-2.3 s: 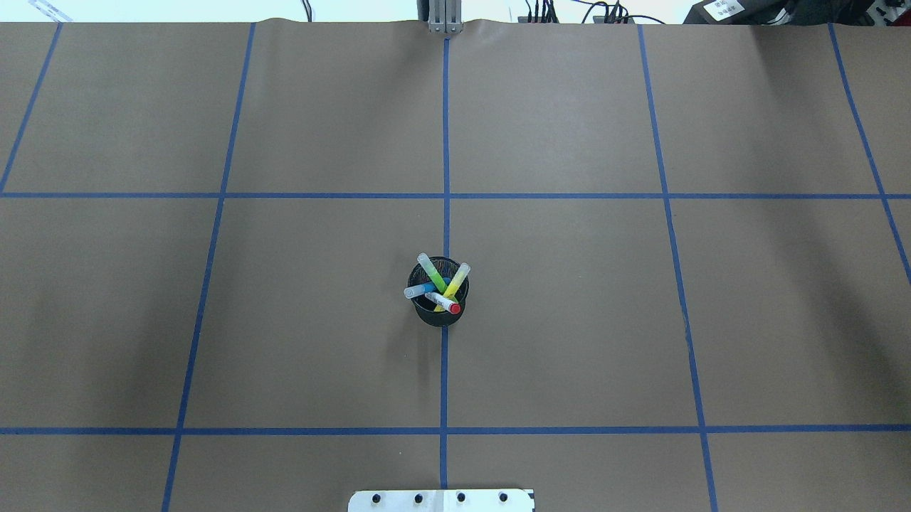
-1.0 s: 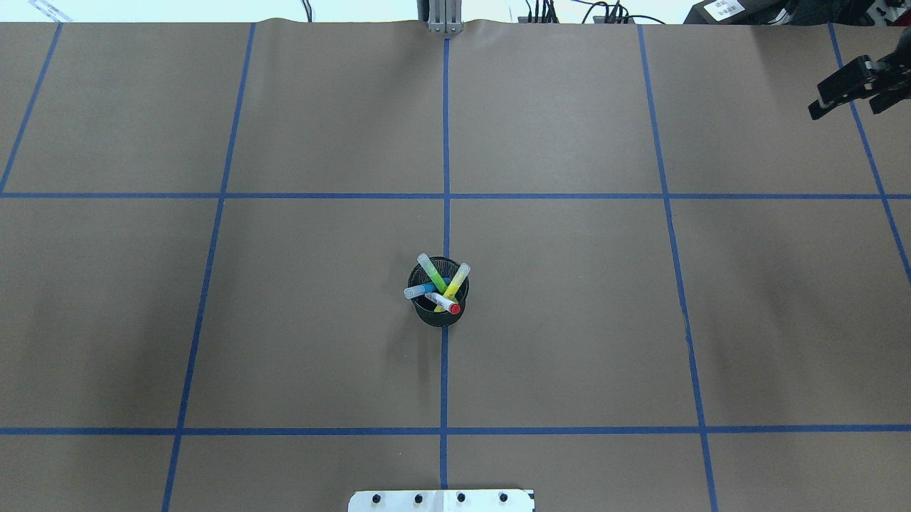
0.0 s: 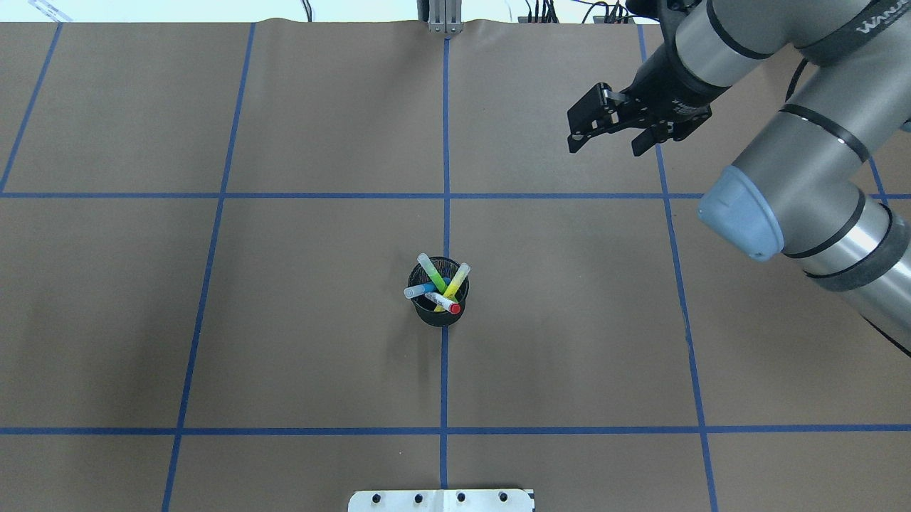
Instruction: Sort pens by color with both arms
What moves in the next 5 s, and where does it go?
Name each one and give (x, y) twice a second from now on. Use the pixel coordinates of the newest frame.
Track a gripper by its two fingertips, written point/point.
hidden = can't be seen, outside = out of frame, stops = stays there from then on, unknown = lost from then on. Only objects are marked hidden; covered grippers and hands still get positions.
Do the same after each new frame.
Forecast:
robot's right gripper: (572, 149)/(631, 151) (481, 182)/(542, 194) (413, 191)/(474, 217) (401, 200)/(463, 229) (397, 242)/(462, 259) (394, 270)/(459, 283) (372, 263)/(434, 281) (387, 269)/(443, 294) (383, 271)/(435, 302) (399, 264)/(443, 299) (399, 262)/(440, 300)

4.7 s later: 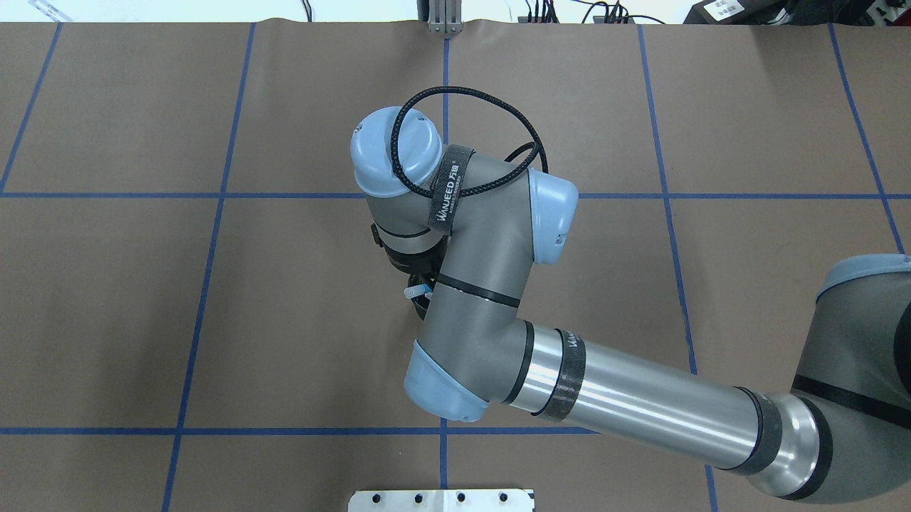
robot's right gripper: (403, 264)/(447, 300) (396, 265)/(435, 303) (395, 279)/(429, 314) (395, 283)/(425, 314) (404, 276)/(430, 303) (403, 281)/(429, 308) (401, 290)/(426, 315) (404, 292)/(423, 312) (405, 286)/(423, 305) stops

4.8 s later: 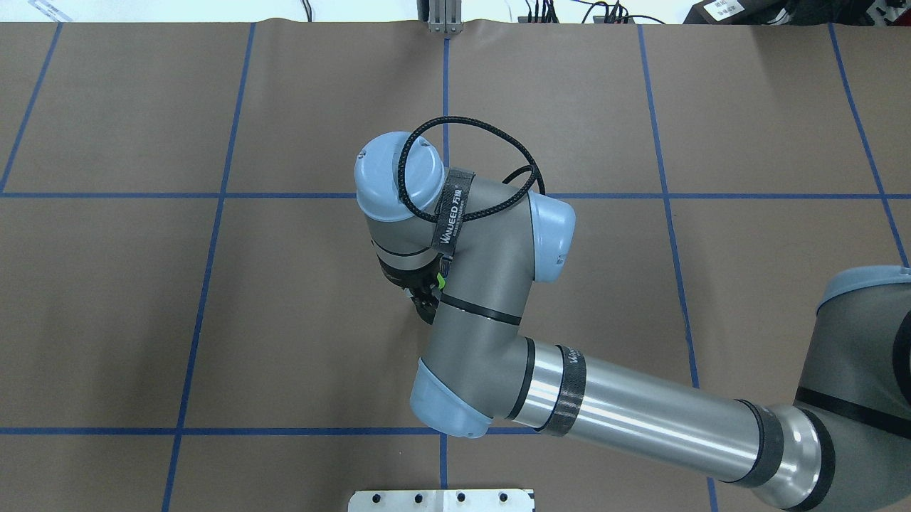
blue pen: (424, 290) hidden hidden hidden (420, 291) (418, 276) (437, 206) (466, 186) (478, 166) hidden (483, 192)
robot's right gripper: (409, 286)/(424, 302) (409, 288)/(423, 303) (410, 293)/(417, 300) (411, 291)/(418, 298) (407, 289)/(415, 297) (398, 274)/(406, 283) (429, 205)/(438, 214) (471, 188)/(481, 194) (474, 187)/(484, 191) (478, 175)/(487, 178) (477, 178)/(497, 181)

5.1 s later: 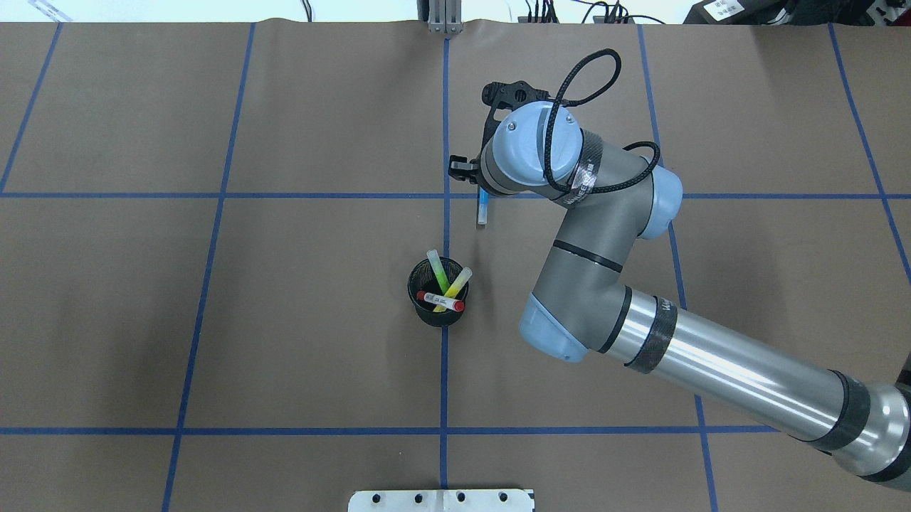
robot's left gripper: outside outside outside outside (64, 115)/(123, 100) (214, 147)/(273, 116) (280, 196)/(329, 148) (301, 238)/(353, 191) (353, 268)/(411, 238) (394, 275)/(449, 248) (422, 284)/(472, 258)
robot's right gripper: (476, 178)/(499, 181) (467, 178)/(520, 181) (523, 167)/(575, 160) (606, 152)/(654, 139) (670, 140)/(718, 128) (700, 136)/(750, 126) (710, 141)/(760, 132) (715, 145)/(765, 136) (716, 148)/(767, 139) stops

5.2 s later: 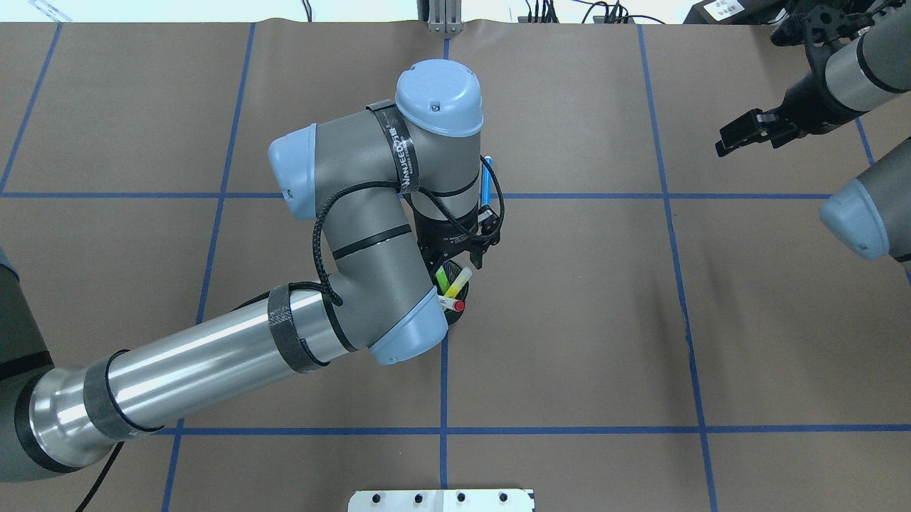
robot's left gripper: (424, 290)/(474, 264) (423, 300)/(473, 275) (424, 300)/(469, 279) (430, 301)/(472, 281) (418, 310)/(461, 290) (423, 322)/(466, 305) (427, 322)/(463, 308) (426, 319)/(460, 306) (429, 319)/(456, 309) (434, 317)/(450, 311) (437, 316)/(448, 312)

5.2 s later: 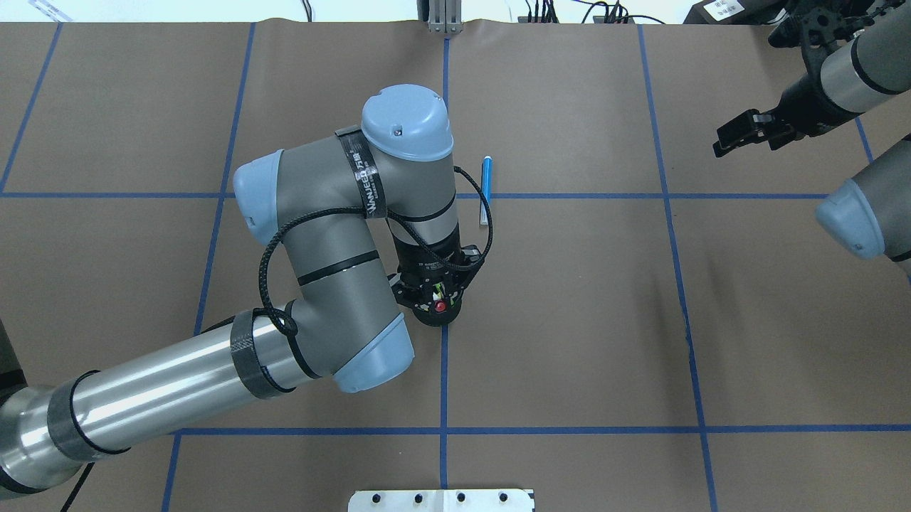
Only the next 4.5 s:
white marker with red cap: (436, 296) (427, 290) (418, 261) (409, 208) (411, 122) (429, 112) (443, 154) (451, 184) stops
robot's left gripper: (434, 311)/(445, 306) (422, 302)/(434, 297) (421, 286)/(434, 280) (407, 197)/(420, 194) (415, 134)/(426, 132) (422, 126)/(432, 125) (435, 162)/(445, 162) (436, 171)/(454, 171) (415, 147)/(452, 146) (348, 152)/(385, 155)
robot's right gripper: (717, 152)/(768, 145) (717, 152)/(768, 145) (717, 152)/(768, 146) (716, 151)/(767, 145) (715, 150)/(766, 144) (713, 148)/(765, 143) (713, 148)/(765, 143) (712, 147)/(763, 142) (655, 123)/(707, 122) (590, 117)/(643, 111)

